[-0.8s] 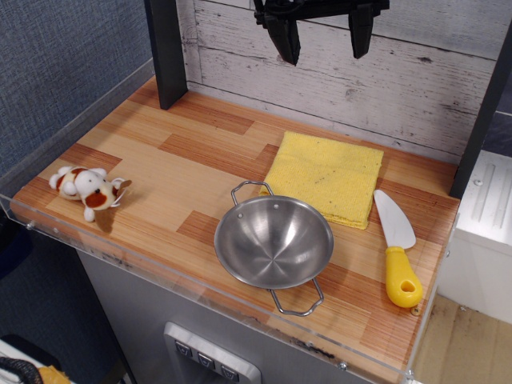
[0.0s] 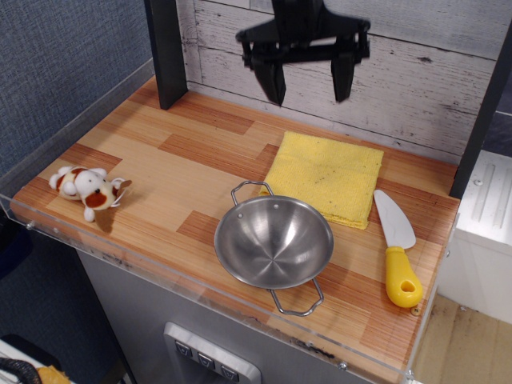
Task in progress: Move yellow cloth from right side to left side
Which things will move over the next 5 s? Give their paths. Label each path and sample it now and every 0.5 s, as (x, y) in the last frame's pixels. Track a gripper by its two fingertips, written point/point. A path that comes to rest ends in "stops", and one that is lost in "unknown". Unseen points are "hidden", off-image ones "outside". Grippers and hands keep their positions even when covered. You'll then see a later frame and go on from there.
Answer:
yellow cloth: (324, 178) (324, 178) (324, 178) (326, 176) (324, 177) (304, 176) (268, 170) (227, 160) (182, 159) (156, 161) (149, 163)
brown and white plush dog: (88, 190) (88, 190) (88, 190) (88, 190) (88, 190) (88, 190) (88, 190) (88, 190) (86, 190) (78, 192) (71, 196)
black robot gripper: (278, 105)/(341, 101) (282, 137)/(342, 134) (286, 170)/(343, 167) (291, 182)/(347, 180) (290, 183)/(345, 183) (270, 183)/(324, 185) (237, 178)/(289, 177) (196, 169)/(247, 166) (151, 169)/(202, 163) (125, 171)/(176, 165) (120, 163)/(173, 156)

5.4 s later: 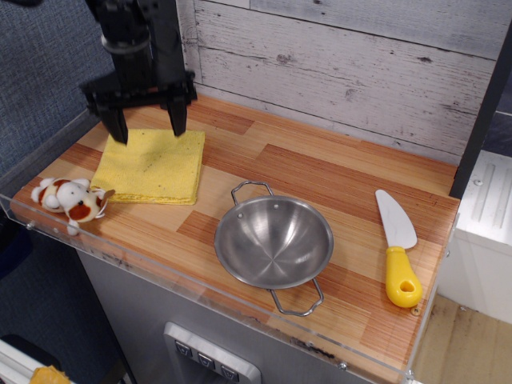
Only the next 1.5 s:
black robot gripper: (123, 143)/(179, 135) (112, 101)/(173, 91) (110, 93)/(171, 82) (110, 93)/(171, 82)

